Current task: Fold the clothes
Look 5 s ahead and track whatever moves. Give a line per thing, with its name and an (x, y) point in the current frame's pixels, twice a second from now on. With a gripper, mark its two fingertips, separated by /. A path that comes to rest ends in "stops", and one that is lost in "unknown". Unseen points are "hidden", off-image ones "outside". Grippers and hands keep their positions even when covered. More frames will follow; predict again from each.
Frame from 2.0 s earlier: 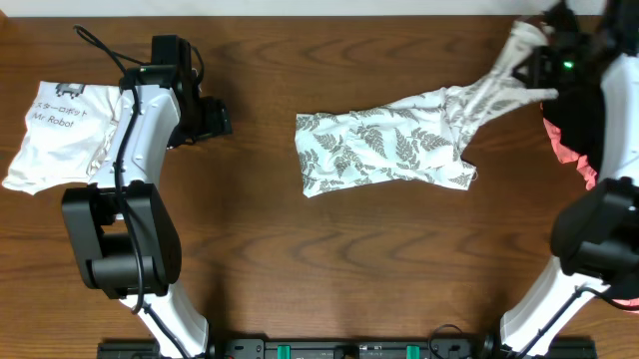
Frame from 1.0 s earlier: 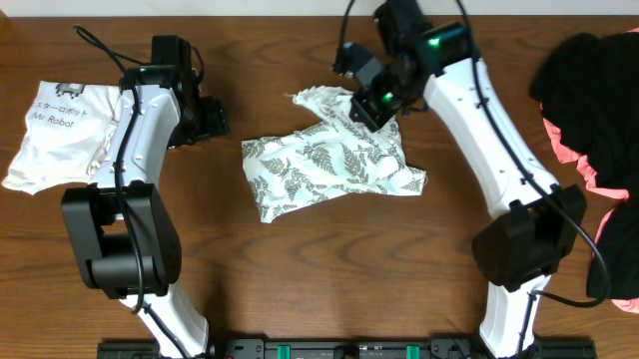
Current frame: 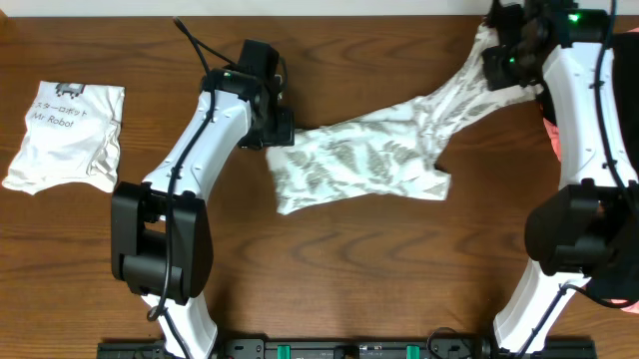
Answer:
white fern-print garment: (399, 143) (444, 128) (457, 122) (450, 122) (439, 124) (424, 132) (424, 136) (424, 139) (424, 141) (427, 136) (427, 135)
robot's left gripper: (264, 139)/(290, 138) (278, 140)/(287, 140) (346, 144)/(347, 144) (367, 172)/(368, 172) (371, 166)/(371, 166) (367, 164)/(368, 164) (324, 123)/(325, 123) (320, 119)/(329, 119) (320, 118)/(329, 118) (381, 109)/(384, 109) (383, 144)/(386, 145)
robot's right gripper: (495, 73)/(495, 73) (547, 52)/(547, 52) (508, 52)/(508, 52) (497, 57)/(497, 57) (434, 81)/(434, 81) (406, 108)/(406, 108) (403, 127)/(403, 127) (379, 145)/(399, 125) (379, 115)/(408, 89) (452, 77)/(503, 69) (497, 76)/(552, 73)

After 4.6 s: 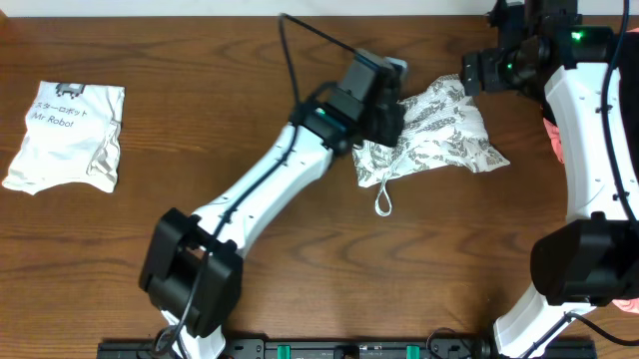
white fern-print garment: (427, 135) (426, 135) (425, 135) (424, 135) (417, 135) (381, 132) (327, 126) stops
robot's left gripper: (395, 117)/(399, 118) (376, 154)/(380, 155) (364, 143)/(368, 144) (403, 84)/(406, 86) (395, 155)/(397, 156) (345, 146)/(350, 150) (278, 102)/(296, 118) (319, 111)/(367, 107) (338, 166)/(373, 133) (336, 156)/(363, 118) (328, 166)/(351, 129)
robot's right gripper: (462, 76)/(514, 70) (499, 76)/(554, 73) stops

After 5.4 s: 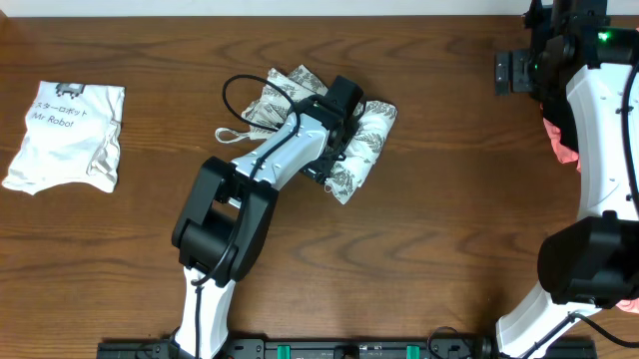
white fern-print garment: (321, 127) (321, 125) (301, 116) (248, 101) (168, 92) (93, 94) (68, 108) (58, 120) stops
robot's left gripper: (319, 173)/(342, 137) (334, 149)/(335, 147) (312, 141)/(314, 140) (242, 114)/(244, 114) (159, 115)/(162, 116) (78, 118)/(81, 118) (65, 131)/(68, 131) (8, 145)/(62, 147) outside/(22, 97) (41, 122)/(44, 121) (55, 121)/(67, 115)

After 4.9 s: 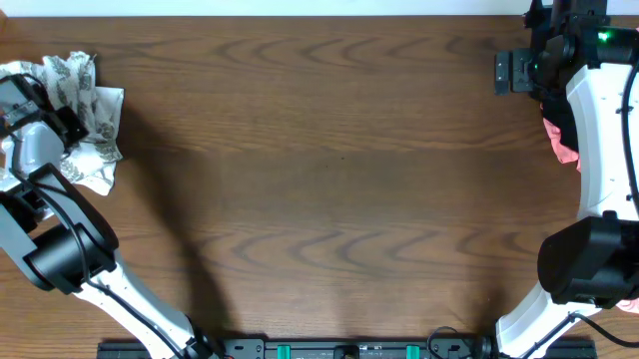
robot's left gripper: (62, 134)/(66, 132) (34, 67)/(70, 49) (126, 63)/(175, 47) stops
robot's right gripper: (499, 76)/(554, 74) (499, 76)/(554, 74) (499, 76)/(554, 74) (499, 76)/(554, 74) (499, 76)/(554, 74) (499, 76)/(554, 74) (512, 61)/(573, 58) (558, 103)/outside (489, 178)/(554, 175) (474, 190)/(535, 185) (466, 194)/(524, 187)

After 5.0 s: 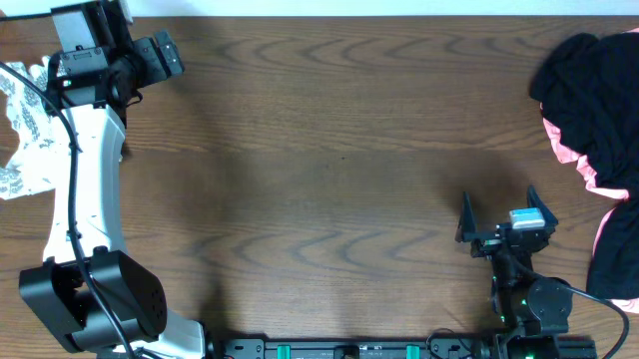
robot's left gripper: (126, 64)/(175, 47) (126, 64)/(175, 47) (126, 64)/(175, 47) (126, 64)/(175, 47) (127, 67)/(175, 50) (147, 131)/(193, 113) (166, 178)/(212, 162) (183, 211)/(223, 194) (189, 230)/(229, 215) (189, 231)/(228, 217) (189, 235)/(229, 221)
robot's right gripper: (466, 194)/(524, 187) (457, 205)/(512, 196) stops

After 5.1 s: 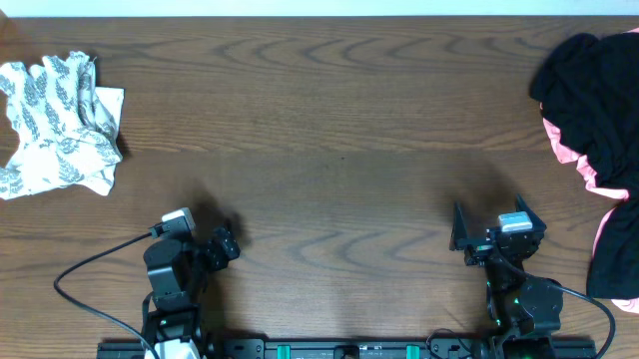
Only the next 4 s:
robot's left gripper: (189, 236)/(229, 222) (185, 225)/(227, 213) (197, 208)/(244, 208) (193, 201)/(243, 205) stops

